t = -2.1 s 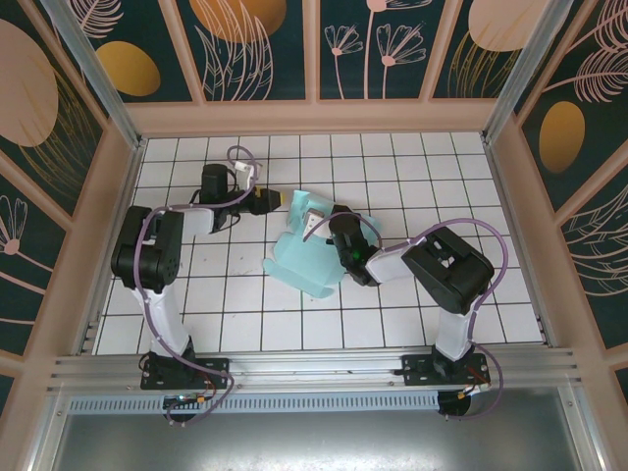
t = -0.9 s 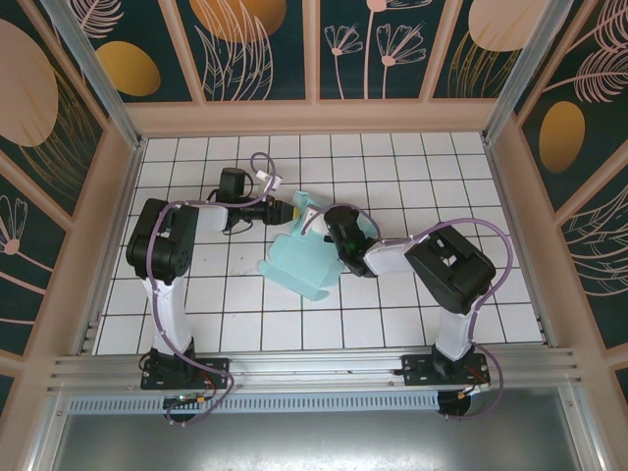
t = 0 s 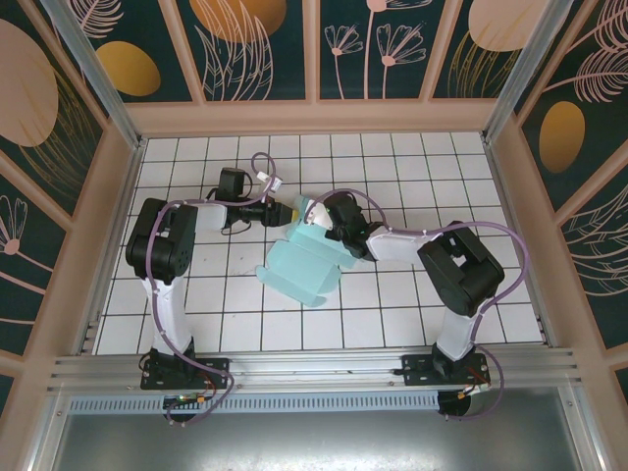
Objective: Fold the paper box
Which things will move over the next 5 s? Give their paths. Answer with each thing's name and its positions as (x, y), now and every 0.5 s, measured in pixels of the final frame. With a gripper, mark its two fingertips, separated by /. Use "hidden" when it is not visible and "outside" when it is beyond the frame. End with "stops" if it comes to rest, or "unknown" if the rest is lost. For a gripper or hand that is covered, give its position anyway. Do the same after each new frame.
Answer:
light blue paper box: (316, 250) (320, 244) (320, 242) (318, 241) (317, 240) (316, 240) stops
robot's left gripper: (293, 212)/(298, 215) (292, 213)/(297, 216) (290, 217)/(296, 221) (288, 218)/(294, 222) (288, 216)/(295, 220) (274, 208)/(283, 213) (280, 208)/(287, 212) (282, 205)/(289, 210) (289, 207)/(293, 212) stops

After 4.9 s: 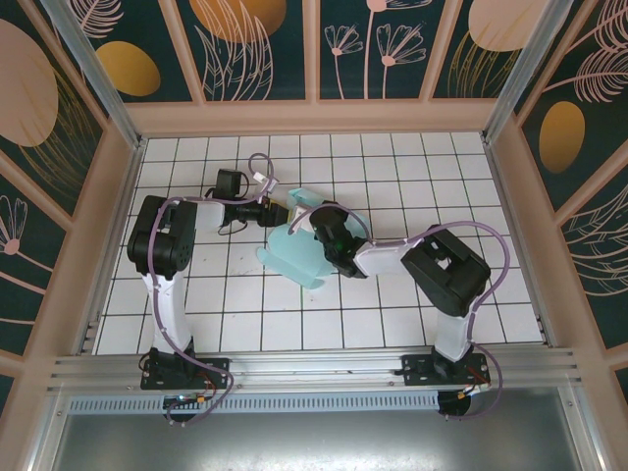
light blue paper box: (312, 238) (310, 239) (308, 241) (308, 240) (308, 237) (308, 231) (306, 230) (304, 230) (304, 228) stops
robot's left gripper: (287, 211)/(293, 215) (287, 211)/(293, 215) (288, 212)/(294, 217) (286, 209)/(293, 214) (286, 210)/(292, 215) (285, 210)/(292, 216) (284, 209)/(291, 213) (283, 207)/(293, 212) (280, 206)/(295, 212) (269, 199)/(284, 200) (275, 217)/(279, 215)
robot's right gripper: (328, 204)/(328, 203) (327, 203)/(327, 203) (327, 203)/(327, 203) (328, 203)/(328, 203) (328, 200)/(328, 199) (321, 194)/(322, 194) (320, 195)/(320, 195) (320, 193)/(320, 193) (322, 193)/(322, 193) (336, 193)/(336, 193) (338, 194)/(339, 194)

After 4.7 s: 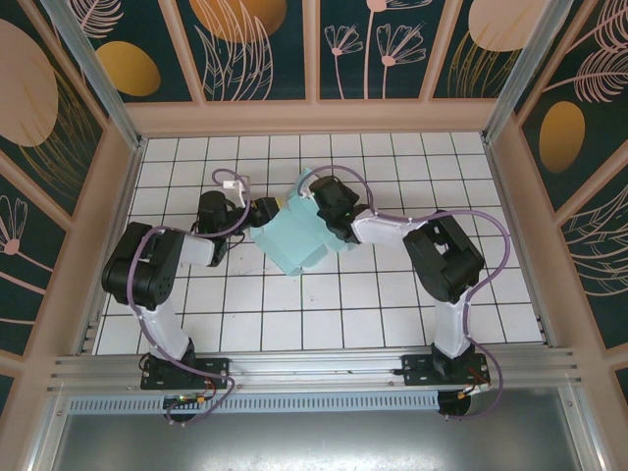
light blue paper box: (306, 225) (308, 224) (309, 225) (311, 228) (322, 224) (326, 224) (330, 225) (331, 227) (328, 238) (327, 248) (330, 254)
robot's left gripper: (272, 203)/(280, 201) (274, 220)/(278, 217) (274, 218)/(280, 215) (247, 204)/(257, 197) (250, 189)/(264, 182) (254, 191)/(267, 186) (267, 186)/(280, 186) (280, 183)/(290, 190) (276, 209)/(286, 217) (274, 225)/(284, 234) (287, 227)/(294, 237)
robot's right gripper: (338, 193)/(338, 193) (337, 193)/(338, 192) (335, 194)/(335, 193) (332, 195)/(332, 195) (332, 189)/(333, 188) (334, 193)/(334, 193) (341, 194)/(341, 194) (343, 196)/(343, 196) (341, 202)/(341, 202) (330, 221)/(331, 220) (336, 222)/(336, 221)

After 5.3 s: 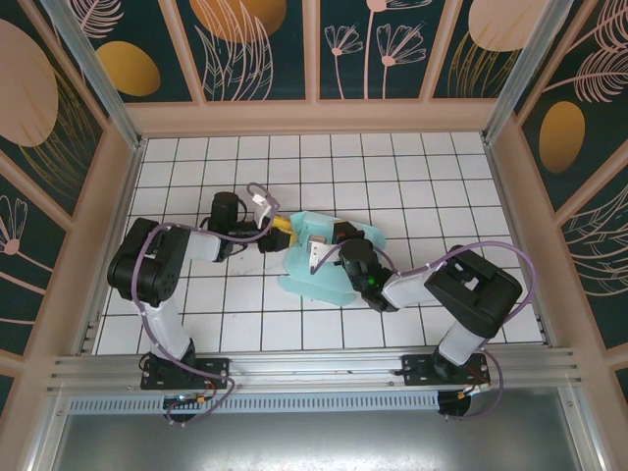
robot's left gripper: (291, 226)/(296, 236) (301, 233)/(304, 243) (300, 232)/(304, 243) (299, 228)/(305, 243) (284, 223)/(292, 236) (299, 220)/(304, 231) (304, 229)/(308, 238) (307, 226)/(311, 234) (308, 221)/(313, 229) (307, 218)/(314, 225) (309, 217)/(313, 221)

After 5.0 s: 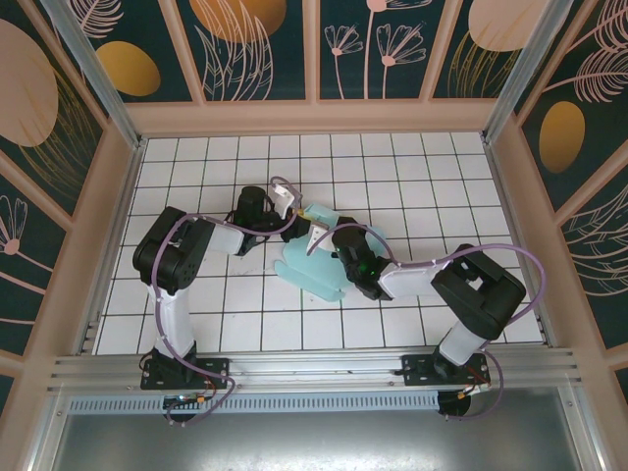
light blue paper box: (329, 251) (323, 253) (317, 255) stops
robot's right gripper: (342, 219)/(342, 219) (336, 223)/(338, 217) (323, 219)/(335, 206) (325, 184)/(340, 183) (309, 203)/(320, 204) (308, 208)/(316, 208) (304, 210)/(314, 211) (309, 206)/(321, 207) (307, 208)/(319, 210) stops

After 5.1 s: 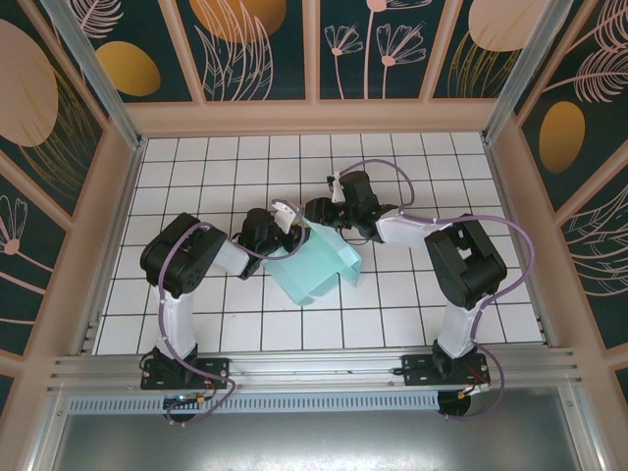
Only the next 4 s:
light blue paper box: (313, 257) (314, 259) (321, 245) (325, 216) stops
robot's left gripper: (305, 223)/(311, 227) (312, 227)/(312, 228) (309, 215)/(309, 215) (310, 187)/(310, 187) stops
robot's right gripper: (306, 212)/(316, 214) (307, 213)/(318, 216) (365, 183)/(377, 186) (380, 213)/(387, 217) (355, 207)/(358, 210) (352, 205)/(353, 208) (350, 209)/(350, 210) (356, 203)/(358, 206) (355, 204)/(355, 204)

